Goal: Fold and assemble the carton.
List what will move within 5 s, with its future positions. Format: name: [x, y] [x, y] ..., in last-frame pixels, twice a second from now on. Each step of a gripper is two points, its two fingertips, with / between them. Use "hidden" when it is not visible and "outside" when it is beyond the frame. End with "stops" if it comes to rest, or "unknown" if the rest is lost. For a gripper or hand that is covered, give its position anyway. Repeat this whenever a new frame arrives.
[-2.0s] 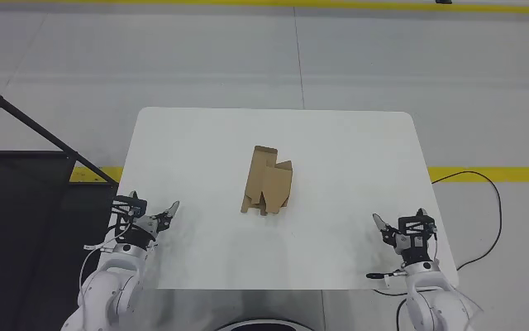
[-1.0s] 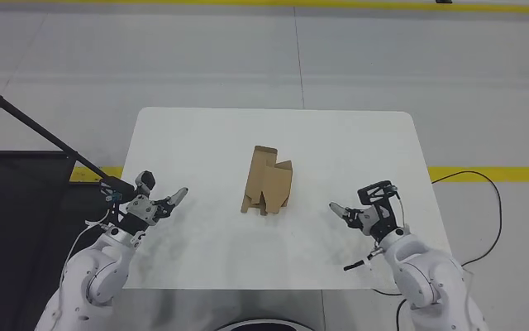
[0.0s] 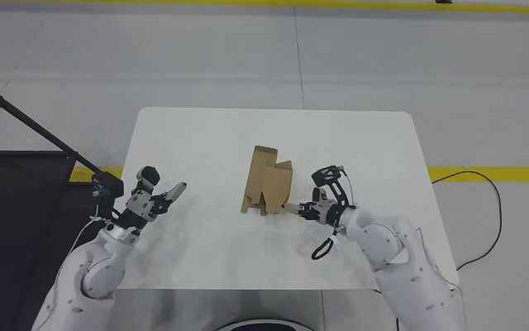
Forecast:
brown cardboard carton: [268, 182] [268, 182] [266, 180] [267, 175] [285, 178] [300, 187] [301, 193] [302, 197] [299, 198] [294, 200] [292, 201]
robot's left gripper: [150, 168]/[186, 187] [151, 169]/[187, 189] [151, 169]/[187, 189] [151, 169]/[187, 189] [162, 166]/[193, 191] [170, 165]/[197, 195] [183, 165]/[206, 200] [221, 169]/[229, 213] [223, 170]/[231, 215] [251, 190]/[253, 235] [250, 189]/[250, 232]
robot's right gripper: [283, 208]/[315, 194] [276, 193]/[304, 188] [269, 193]/[289, 190] [279, 186]/[279, 186] [304, 193]/[304, 192] [316, 200]/[316, 200] [316, 203]/[316, 202] [321, 213]/[321, 213] [320, 214]/[320, 213] [313, 217]/[313, 216] [312, 216]/[312, 215]

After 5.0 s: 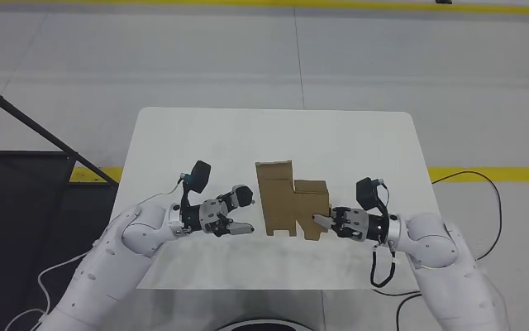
brown cardboard carton: [292, 201] [288, 203] [284, 204] [283, 205] [284, 203] [284, 199] [284, 191] [284, 183] [286, 182] stops
robot's left gripper: [250, 189]/[250, 232] [253, 187]/[253, 226] [261, 190]/[261, 225] [270, 202]/[271, 211] [273, 204]/[273, 204] [269, 202]/[269, 202] [270, 198]/[270, 198] [269, 186]/[269, 186] [273, 185]/[273, 185] stops
robot's right gripper: [312, 216]/[312, 215] [308, 218]/[308, 217] [305, 220]/[305, 219] [304, 220]/[304, 220] [305, 230]/[305, 212] [331, 239]/[318, 201] [330, 237]/[317, 201] [335, 228]/[317, 196] [332, 227]/[316, 195] [328, 219]/[318, 190] [313, 204]/[312, 195]

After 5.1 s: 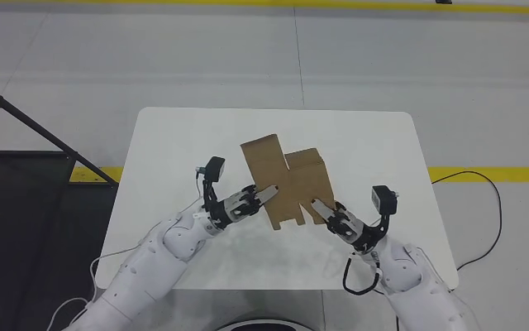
brown cardboard carton: [288, 182] [291, 181] [293, 188] [294, 193] [292, 193] [292, 193] [292, 194] [290, 195] [288, 198] [290, 201] [295, 206]
robot's left gripper: [277, 185]/[277, 186] [276, 180]/[277, 188] [255, 168]/[254, 200] [253, 171]/[252, 203] [251, 156]/[248, 184] [259, 156]/[258, 171] [262, 157]/[262, 167] [263, 163]/[263, 163] [259, 166]/[259, 166] [261, 167]/[261, 167] [275, 175]/[275, 175]
robot's right gripper: [312, 201]/[312, 197] [315, 196]/[315, 196] [320, 200]/[320, 200] [319, 204]/[319, 204] [316, 205]/[316, 204] [317, 204]/[317, 204] [316, 205]/[316, 205] [316, 208]/[315, 200] [347, 220]/[346, 190] [344, 222]/[345, 191] [320, 237]/[332, 194]

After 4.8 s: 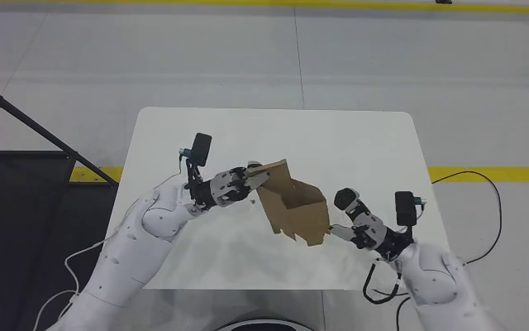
brown cardboard carton: [293, 205] [298, 208] [299, 212] [297, 214] [296, 218] [295, 218] [296, 212] [296, 211] [294, 215] stops
robot's left gripper: [269, 172]/[269, 172] [278, 174]/[278, 174] [282, 173]/[282, 173] [284, 174]/[284, 175] [288, 177]/[288, 178] [288, 178]/[288, 178] [280, 169]/[280, 169] [282, 169]/[282, 169] [287, 173]/[287, 173] stops
robot's right gripper: [331, 231]/[339, 192] [307, 247]/[322, 200] [292, 258]/[312, 205] [285, 261]/[310, 207] [285, 257]/[307, 206] [283, 257]/[305, 205] [311, 244]/[330, 197] [337, 248]/[341, 199] [304, 253]/[311, 203] [288, 263]/[297, 209] [289, 258]/[299, 206]

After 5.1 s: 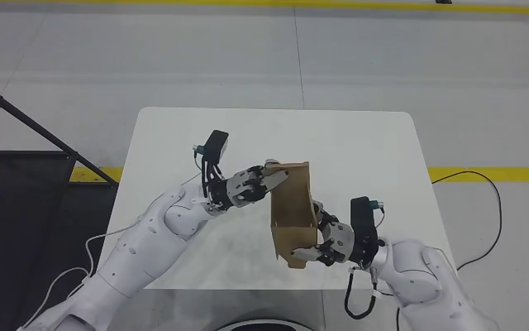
brown cardboard carton: [293, 216] [296, 212] [290, 208] [283, 204] [283, 199] [283, 195] [286, 197] [289, 198] [290, 199] [291, 199] [299, 199]
robot's left gripper: [287, 171]/[287, 171] [282, 163]/[282, 164] [274, 157]/[274, 157] [265, 154]/[265, 154] [260, 149]/[260, 150] [260, 148]/[259, 148] [263, 150]/[263, 151] [264, 150]/[264, 151] [265, 151]/[265, 151] [264, 151]/[264, 151] [268, 148]/[262, 169]
robot's right gripper: [293, 256]/[303, 204] [327, 253]/[328, 201] [339, 240]/[340, 200] [336, 233]/[338, 197] [330, 238]/[332, 201] [318, 245]/[319, 207] [308, 239]/[309, 212] [310, 230]/[310, 210] [310, 222]/[310, 213] [313, 216]/[313, 216] [321, 212]/[321, 212]

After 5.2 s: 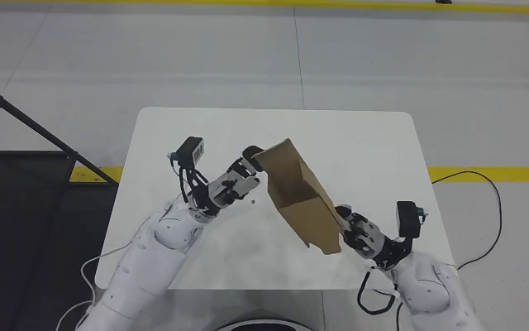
brown cardboard carton: [302, 199] [303, 209] [303, 213] [302, 216] [301, 224] [299, 235] [298, 236] [296, 237] [295, 238] [292, 238] [290, 238]
robot's left gripper: [262, 150]/[252, 185] [235, 161]/[232, 200] [226, 169]/[223, 211] [235, 171]/[234, 217] [242, 181]/[237, 231] [251, 192]/[242, 237] [260, 206]/[249, 251] [263, 213]/[252, 254] [266, 219]/[255, 258] [273, 222]/[260, 260] [278, 224]/[264, 260]
robot's right gripper: [328, 211]/[328, 211] [332, 216]/[332, 216] [334, 218]/[334, 218] [331, 220]/[331, 220] [333, 230]/[333, 229] [331, 234]/[331, 233] [328, 233]/[328, 233] [327, 234]/[327, 234] [324, 235]/[324, 235] [321, 236]/[321, 236] [319, 235]/[319, 235]

